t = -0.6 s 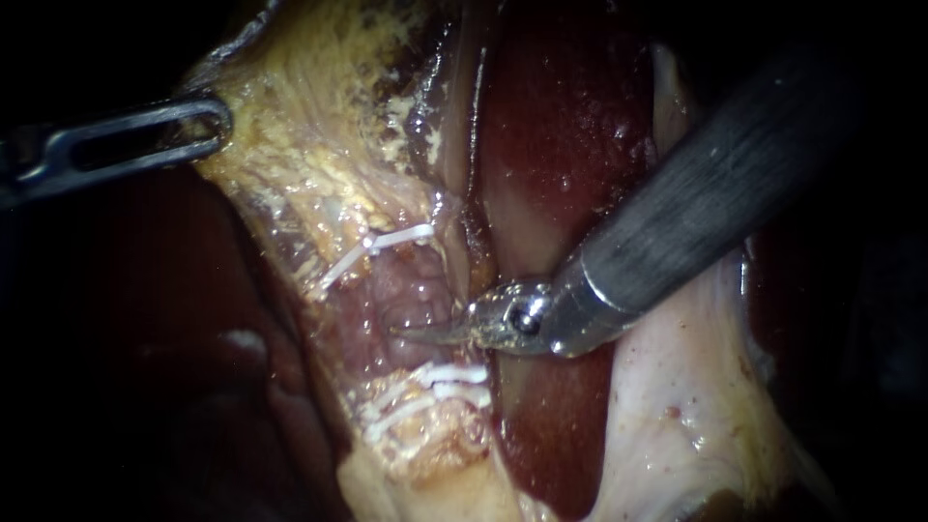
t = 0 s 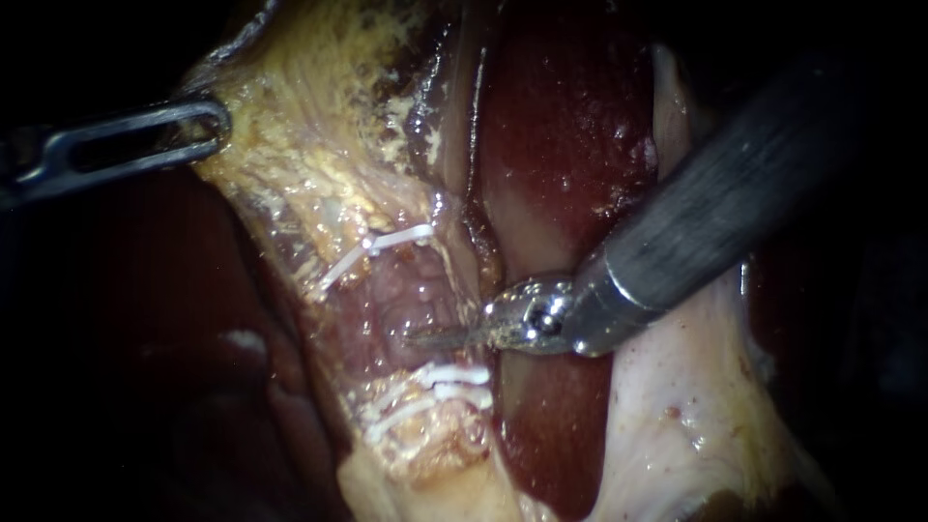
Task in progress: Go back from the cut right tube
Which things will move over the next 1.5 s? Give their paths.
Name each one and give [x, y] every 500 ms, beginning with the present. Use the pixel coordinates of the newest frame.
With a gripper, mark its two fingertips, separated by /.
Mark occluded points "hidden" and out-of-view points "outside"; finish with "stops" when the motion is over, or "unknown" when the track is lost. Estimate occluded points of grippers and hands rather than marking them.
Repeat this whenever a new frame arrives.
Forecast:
right gripper (surgical scissors): [407, 338]/[407, 344] [419, 322]/[407, 360] [463, 294]/[461, 358] [539, 261]/[552, 341]

